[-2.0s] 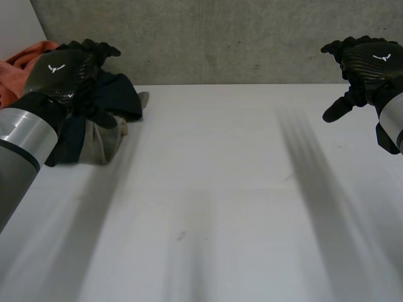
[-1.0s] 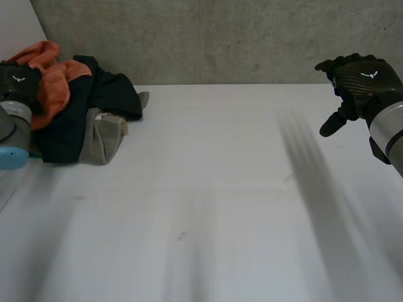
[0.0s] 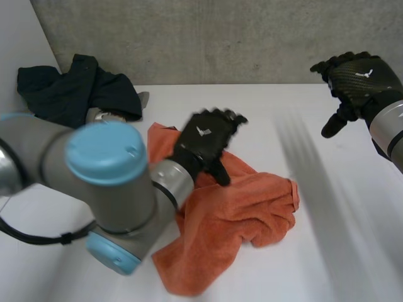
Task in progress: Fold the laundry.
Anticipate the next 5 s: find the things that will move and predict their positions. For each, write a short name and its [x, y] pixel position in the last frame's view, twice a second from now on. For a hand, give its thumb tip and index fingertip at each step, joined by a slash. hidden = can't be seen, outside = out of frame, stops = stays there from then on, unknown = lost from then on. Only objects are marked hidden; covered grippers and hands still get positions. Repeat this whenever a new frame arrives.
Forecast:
orange towel: [217, 208] [216, 190] [214, 173] [198, 201] [198, 201] [204, 147] [212, 106] [230, 104] [230, 57] [215, 75] [201, 93]
left robot hand: [225, 182]/[245, 120] [189, 181]/[207, 122] [153, 180]/[170, 123] [96, 126]/[93, 50] [131, 237]/[152, 189] [102, 124]/[108, 89] [88, 33]/[84, 12] [123, 32]/[124, 18] [105, 25]/[108, 9] outside outside
right robot hand: [325, 134]/[312, 69] [284, 125]/[268, 80] [242, 116]/[224, 91] [162, 186]/[136, 157] [285, 225]/[248, 172] [328, 119]/[307, 86] [356, 42]/[348, 25] [330, 65]/[323, 50] [333, 46]/[325, 31] [348, 70]/[343, 55] [363, 94]/[360, 79]

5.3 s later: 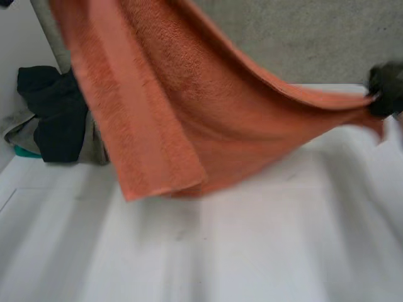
orange towel: [192, 104] [242, 135] [217, 41] [239, 170] [249, 162] [258, 25] [242, 164] [246, 179] [249, 174] stops
left robot hand: outside [98, 81]/[100, 68] [77, 8]/[79, 1] [89, 206]/[102, 187] [112, 133]/[125, 116] [87, 14]/[89, 5] [103, 194]/[118, 168] [108, 167]/[125, 143] [132, 145]/[149, 99] [129, 147]/[149, 94] [126, 149]/[147, 91]
right robot hand: [372, 109]/[370, 93] [397, 78]/[395, 64] outside [389, 191]/[377, 180] [385, 137]/[372, 121] outside [399, 189]/[387, 176] [393, 164]/[377, 145] [379, 152]/[368, 106] outside [385, 171]/[366, 121]

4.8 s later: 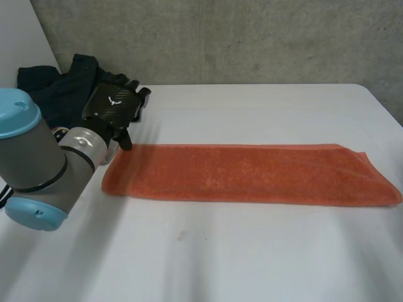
orange towel: [249, 174] [250, 174] [249, 176] [246, 180] [245, 182] [244, 180] [234, 177] [226, 182] [224, 184] [224, 184] [250, 175]
left robot hand: [128, 148]/[149, 91] [132, 153]/[153, 94] [144, 154]/[166, 95] [157, 154]/[181, 93] [182, 161]/[205, 104] [206, 175]/[224, 127] [157, 176]/[175, 115] [176, 151]/[195, 86] [193, 155]/[222, 89] [205, 167]/[245, 101] [215, 175]/[264, 108]
right robot hand: outside [385, 184]/[374, 155] [351, 191]/[339, 165] [295, 187]/[270, 145] [278, 193]/[251, 149] [300, 202]/[284, 174] [242, 170]/[227, 150] [246, 168]/[228, 115] [251, 184]/[236, 129] [252, 202]/[241, 157] [253, 216]/[246, 177]

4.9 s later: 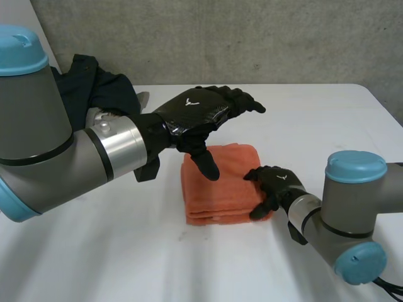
orange towel: [224, 184] [330, 146] [377, 131] stops
dark green shorts: [76, 104] [76, 104] [76, 104] [76, 104] [105, 124] [159, 160] [212, 197] [214, 180] [205, 107] [217, 181] [217, 184]
left robot hand: [214, 177]/[263, 111] [216, 168]/[267, 101] [208, 145]/[252, 75] [113, 108]/[134, 58] [77, 126]/[94, 86] [123, 172]/[145, 126] [168, 218]/[197, 165] [147, 139]/[153, 103] [291, 147]/[318, 109] [190, 133]/[217, 68] [145, 153]/[163, 100]
right robot hand: [253, 216]/[246, 177] outside outside [305, 167]/[275, 112] [306, 179]/[278, 123] [314, 183]/[289, 125] [321, 187]/[300, 127] [319, 193]/[297, 133] [350, 163]/[334, 98] [341, 158]/[325, 96] [280, 175]/[266, 152]

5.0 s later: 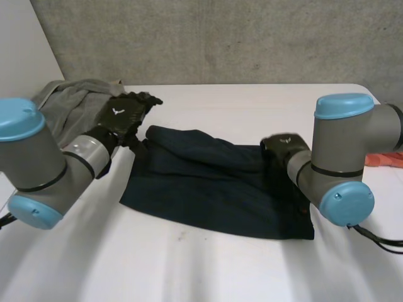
dark green shorts: [217, 184] [224, 171] [208, 94] [215, 139] [206, 172] [203, 176] [202, 176] [217, 172] [233, 177] [238, 167] [238, 167]
left robot hand: [144, 154]/[161, 102] [164, 146]/[171, 123] outside [142, 58]/[151, 31] [140, 59]/[140, 7] [130, 215]/[148, 153] [127, 266]/[145, 232] [106, 197]/[119, 175] [141, 147]/[154, 128] [176, 121]/[194, 74] [175, 142]/[198, 97]
right robot hand: [277, 176]/[263, 154] [274, 110]/[258, 91] outside [296, 44]/[283, 22] [288, 61]/[276, 9] [286, 164]/[268, 123] [286, 208]/[269, 186] [324, 187]/[310, 166] [325, 160]/[314, 145] [300, 133]/[284, 99] [307, 209]/[295, 167]

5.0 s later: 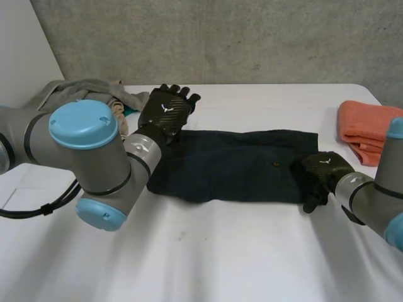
dark green shorts: [238, 167] [268, 179] [250, 181] [241, 185] [240, 186] [241, 179] [284, 101] [381, 113] [384, 126] stops
left robot hand: [175, 142]/[198, 97] [172, 145]/[192, 83] [206, 133]/[226, 69] [210, 180]/[225, 133] [212, 171]/[237, 120] [237, 150]/[283, 72] [237, 131]/[288, 50] [240, 137]/[288, 60] [244, 146]/[292, 72] [193, 28]/[217, 0] [103, 99]/[112, 73]
right robot hand: [307, 209]/[295, 167] [324, 142]/[310, 125] [291, 148]/[278, 100] [276, 182]/[263, 136] [290, 198]/[273, 149] [262, 219]/[247, 166] [309, 105]/[299, 75] outside outside outside [297, 192]/[268, 143]

